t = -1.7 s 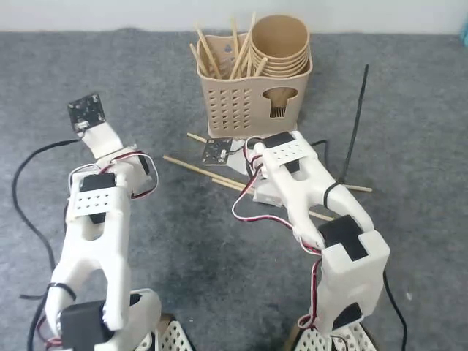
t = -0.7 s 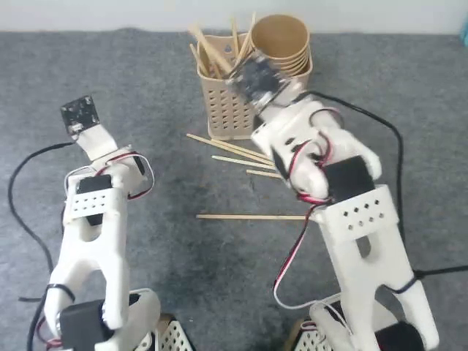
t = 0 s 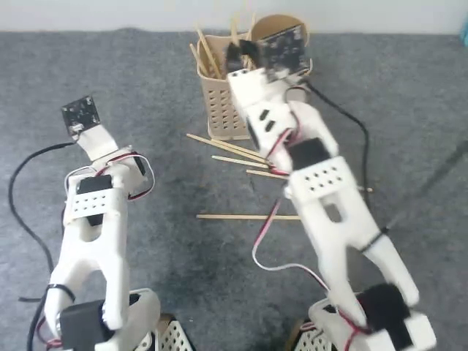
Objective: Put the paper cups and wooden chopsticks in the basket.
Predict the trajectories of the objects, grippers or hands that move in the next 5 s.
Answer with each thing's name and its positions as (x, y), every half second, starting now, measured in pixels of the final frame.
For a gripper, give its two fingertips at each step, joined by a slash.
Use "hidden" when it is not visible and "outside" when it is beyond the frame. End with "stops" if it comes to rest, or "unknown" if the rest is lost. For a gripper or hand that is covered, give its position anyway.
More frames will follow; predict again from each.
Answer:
wooden chopstick: (238, 59) (225, 58) (215, 59) (214, 66) stops
wooden chopstick: (263, 217) (263, 217) (263, 217) (263, 217) (263, 217) (263, 217) (263, 217) (256, 209) (241, 199) (226, 88) (271, 31)
left gripper: (127, 171)/(141, 165) (127, 171)/(141, 165) (127, 171)/(141, 165) (127, 171)/(141, 165) (133, 171)/(148, 165) (141, 170)/(161, 165) (141, 168)/(167, 162) stops
right gripper: (232, 42)/(240, 39) (221, 44)/(233, 39) (215, 47)/(230, 41) (223, 80)/(238, 74) (233, 168)/(248, 158) (240, 217)/(252, 206) (240, 221)/(251, 208) (238, 211)/(244, 203) (230, 195)/(235, 189) (219, 78)/(229, 74) (254, 0)/(261, 0)

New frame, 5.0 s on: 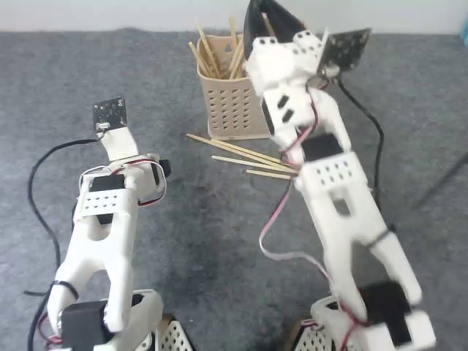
wooden chopstick: (271, 31) (247, 45) (224, 59) (214, 64) stops
wooden chopstick: (309, 181) (309, 181) (309, 181) (309, 181) (309, 181) (309, 181) (309, 181) (309, 164) (312, 180) (312, 178) (310, 173)
left gripper: (140, 168)/(168, 161) (153, 171)/(182, 167) (165, 173)/(195, 173) (201, 170)/(227, 180) (243, 165)/(262, 184) (272, 165)/(288, 187) (272, 164)/(285, 184) (278, 162)/(282, 172) (287, 171)/(291, 185) (286, 165)/(297, 190) (284, 167)/(285, 178)
right gripper: (254, 0)/(261, 0) (281, 37)/(294, 38) (308, 74)/(327, 76) (346, 152)/(365, 153) (353, 198)/(368, 199) (352, 214)/(363, 213) stops

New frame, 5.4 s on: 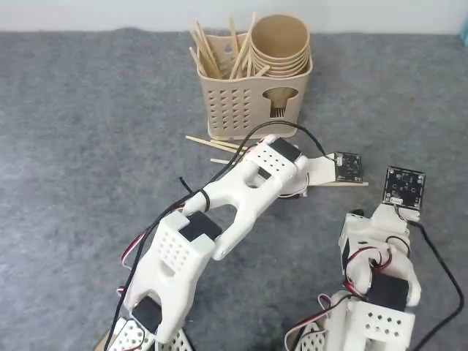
wooden chopstick: (306, 184) (309, 170) (292, 99) (236, 42) (225, 34) (218, 53) (212, 66) stops
left gripper: (284, 178)/(285, 188) (287, 170)/(290, 176) (257, 116)/(262, 121) (229, 22)/(237, 24) (223, 10)/(231, 11) (218, 35)/(242, 39) (230, 92)/(263, 104) (258, 151)/(281, 172) (261, 154)/(280, 175) (260, 155)/(278, 177) (257, 162)/(269, 178)
right gripper: (353, 212)/(363, 211) (353, 212)/(363, 211) (383, 204)/(393, 205) (381, 206)/(390, 206) (380, 206)/(389, 206) (378, 205)/(387, 205) stops

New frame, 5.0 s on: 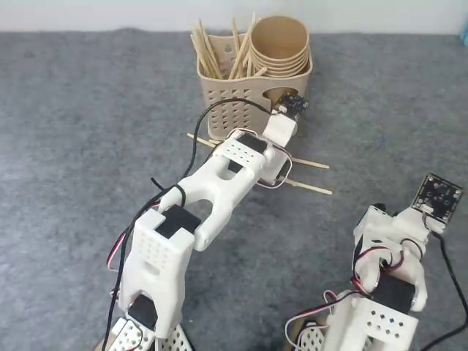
wooden chopstick: (242, 159) (231, 183) (235, 182) (237, 181) (237, 181) (237, 181) (234, 184) (227, 192) (220, 200) (216, 205) (216, 205)
wooden chopstick: (272, 176) (259, 206) stops
wooden chopstick: (269, 154) (269, 154) (269, 154) (269, 154) (269, 154) (269, 154) (268, 158) (264, 169) (261, 179) (255, 153) (245, 69)
left gripper: (257, 162)/(269, 178) (238, 192)/(246, 199) (219, 176)/(238, 186) (165, 168)/(195, 172) (129, 183)/(164, 183) (122, 183)/(158, 179) (119, 183)/(154, 177) stops
right gripper: (376, 205)/(385, 204) (376, 205)/(385, 204) (365, 202)/(379, 204) (343, 192)/(363, 192) (327, 180)/(343, 171) (309, 174)/(317, 159) (299, 172)/(301, 156) (301, 179)/(302, 166) (303, 185)/(302, 176) (288, 156)/(289, 150) (247, 74)/(253, 69)

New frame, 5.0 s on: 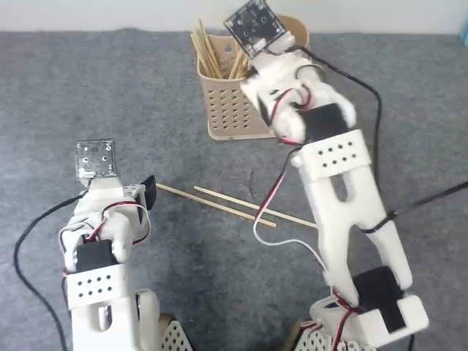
wooden chopstick: (216, 205) (216, 205) (216, 205) (216, 205) (216, 205) (216, 205) (218, 202) (219, 199) (222, 195) stops
wooden chopstick: (257, 207) (257, 207) (257, 207) (257, 207) (257, 207) (257, 207) (253, 210) (249, 212) (241, 191) (233, 113) (238, 46)
wooden chopstick: (245, 69) (244, 64) (244, 60) stops
left gripper: (118, 182)/(154, 175) (119, 182)/(154, 175) (119, 182)/(155, 175) (122, 181)/(158, 174) (143, 184)/(179, 181) (133, 191)/(165, 186) (129, 191)/(161, 185) (126, 191)/(157, 184) stops
right gripper: (247, 74)/(253, 69) (241, 70)/(251, 66) (235, 66)/(249, 62) (235, 85)/(253, 80) (247, 192)/(263, 181) (245, 219)/(259, 207) (241, 217)/(252, 207) (238, 214)/(245, 206) (234, 192)/(241, 187) (233, 110)/(241, 107) (234, 26)/(244, 26)

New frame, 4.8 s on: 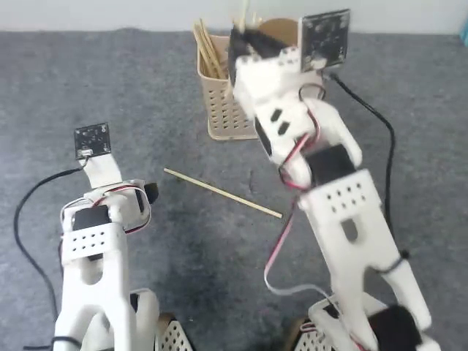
wooden chopstick: (223, 193) (223, 193) (223, 193) (223, 193) (223, 193) (223, 193) (223, 185) (208, 129) (228, 62) (241, 32) (231, 59)
wooden chopstick: (237, 48) (239, 44) (239, 50) (237, 60) (237, 60) (237, 60) (237, 60) (237, 60) hidden hidden (234, 60)
right gripper: (235, 26)/(244, 29) (234, 25)/(245, 23) (235, 58)/(247, 55) (235, 114)/(248, 111) (232, 171)/(244, 163) (226, 200)/(236, 190) (224, 192)/(231, 186) (215, 146)/(222, 141) (225, 61)/(235, 60) (238, 5)/(253, 5) (246, 4)/(268, 0)

